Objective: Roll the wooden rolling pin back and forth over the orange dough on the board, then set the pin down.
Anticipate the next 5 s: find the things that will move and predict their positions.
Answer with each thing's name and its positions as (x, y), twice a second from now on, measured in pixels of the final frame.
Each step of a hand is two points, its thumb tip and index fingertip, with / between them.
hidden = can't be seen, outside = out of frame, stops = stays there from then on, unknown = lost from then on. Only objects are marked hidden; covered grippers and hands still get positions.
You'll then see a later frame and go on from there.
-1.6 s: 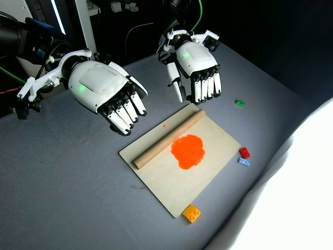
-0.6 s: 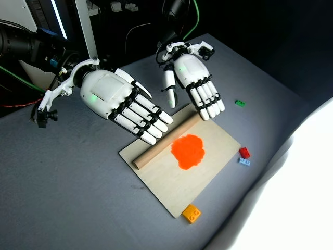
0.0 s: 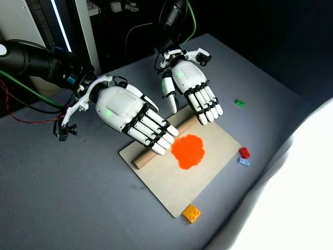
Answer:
wooden rolling pin: (170, 139) (170, 139) (170, 139) (170, 139) (170, 139) (170, 139) (170, 139) (170, 139) (172, 141) (173, 143) (175, 145)
left robot hand: (158, 110)/(177, 133) (160, 116)/(180, 138) (163, 121)/(183, 143) (166, 125)/(185, 147) (169, 128)/(188, 150) (170, 129)/(189, 150) (171, 129)/(190, 151) (172, 130)/(191, 152) (173, 132)/(192, 155) (174, 134)/(194, 157) (176, 136)/(196, 159)
right robot hand: (175, 113)/(205, 124) (172, 115)/(202, 127) (168, 118)/(199, 130) (168, 120)/(198, 133) (172, 122)/(202, 134) (172, 124)/(202, 136) (171, 125)/(201, 137) (173, 127)/(203, 139) (175, 129)/(206, 141) (176, 131)/(206, 143) (176, 132)/(207, 145)

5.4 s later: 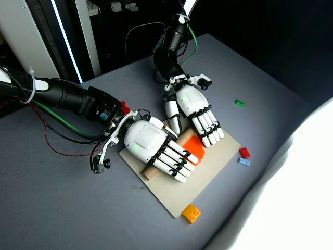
wooden rolling pin: (176, 146) (177, 148) (180, 150) (183, 153) (187, 156) (190, 158) (193, 160) (195, 162) (197, 163) (198, 165) (199, 166)
left robot hand: (177, 138)/(197, 161) (179, 139)/(199, 163) (182, 141)/(202, 164) (184, 144)/(204, 168) (187, 147)/(207, 173) (189, 150)/(209, 177) (191, 153)/(211, 181) (193, 156)/(212, 185) (195, 158)/(214, 187) (196, 160)/(215, 189) (197, 161)/(216, 192)
right robot hand: (177, 134)/(208, 147) (179, 136)/(210, 148) (180, 137)/(211, 150) (182, 139)/(213, 152) (183, 140)/(215, 154) (185, 142)/(217, 156) (188, 143)/(221, 157) (191, 145)/(224, 159) (194, 148)/(228, 160) (196, 149)/(230, 162) (197, 151)/(230, 164)

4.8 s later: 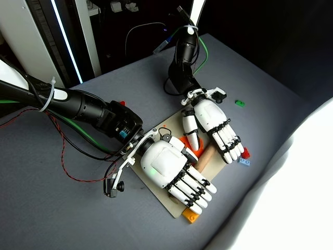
wooden rolling pin: (199, 166) (200, 166) (200, 166) (199, 167) (199, 167) (199, 167) (199, 166) (198, 165) (197, 164) (195, 162) (194, 161)
left robot hand: (197, 161)/(216, 192) (197, 161)/(216, 191) (197, 161)/(216, 191) (197, 161)/(216, 191) (197, 160)/(216, 191) (197, 160)/(216, 190) (196, 159)/(213, 189) (195, 157)/(211, 187) (194, 156)/(209, 185) (191, 154)/(206, 182) (189, 152)/(204, 181)
right robot hand: (196, 150)/(229, 163) (198, 152)/(231, 165) (199, 153)/(232, 166) (198, 153)/(230, 168) (198, 154)/(229, 169) (197, 154)/(229, 168) (196, 152)/(227, 167) (195, 151)/(225, 166) (194, 149)/(223, 164) (191, 147)/(221, 162) (190, 145)/(220, 161)

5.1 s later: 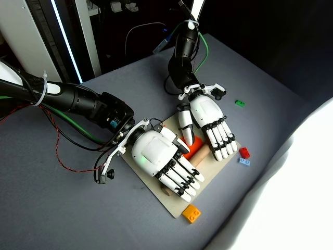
wooden rolling pin: (194, 161) (191, 158) (190, 157) (188, 153) (187, 151) (184, 149) (182, 146) (180, 145) (179, 143) (178, 142) (177, 140)
left robot hand: (189, 152)/(203, 180) (185, 149)/(199, 176) (183, 146)/(197, 174) (180, 142)/(194, 169) (178, 140)/(192, 167) (176, 138)/(190, 164) (173, 136)/(188, 162) (171, 134)/(186, 159) (170, 132)/(185, 157) stops
right robot hand: (190, 145)/(220, 160) (188, 142)/(218, 157) (189, 140)/(219, 155) (188, 137)/(216, 152) (186, 135)/(214, 148) (183, 132)/(212, 145) (182, 129)/(211, 143) (181, 128)/(209, 141) (180, 126)/(208, 140) (179, 124)/(207, 138) (178, 122)/(205, 136)

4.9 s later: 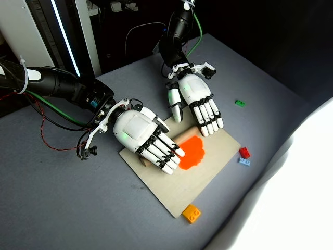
wooden rolling pin: (177, 141) (174, 135) (173, 134) (173, 134) (173, 135) stops
right robot hand: (178, 122)/(206, 136) (176, 121)/(202, 135) (176, 120)/(202, 135) (176, 121)/(202, 136) (174, 121)/(200, 136) (173, 121)/(198, 137) (171, 120)/(196, 137) (167, 119)/(192, 137) (169, 118)/(194, 135) (170, 119)/(195, 135) (166, 118)/(191, 134)

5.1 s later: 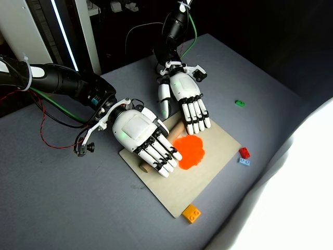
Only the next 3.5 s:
left robot hand: (169, 134)/(181, 159) (169, 134)/(181, 159) (169, 134)/(182, 160) (171, 136)/(185, 163) (172, 137)/(188, 166) (172, 138)/(185, 169) (173, 139)/(179, 167) (174, 139)/(174, 165)
right robot hand: (165, 118)/(190, 134) (169, 118)/(195, 135) (172, 118)/(199, 135) (180, 114)/(207, 134) (182, 106)/(208, 130) (175, 99)/(199, 123) (173, 97)/(193, 114) (171, 96)/(189, 108)

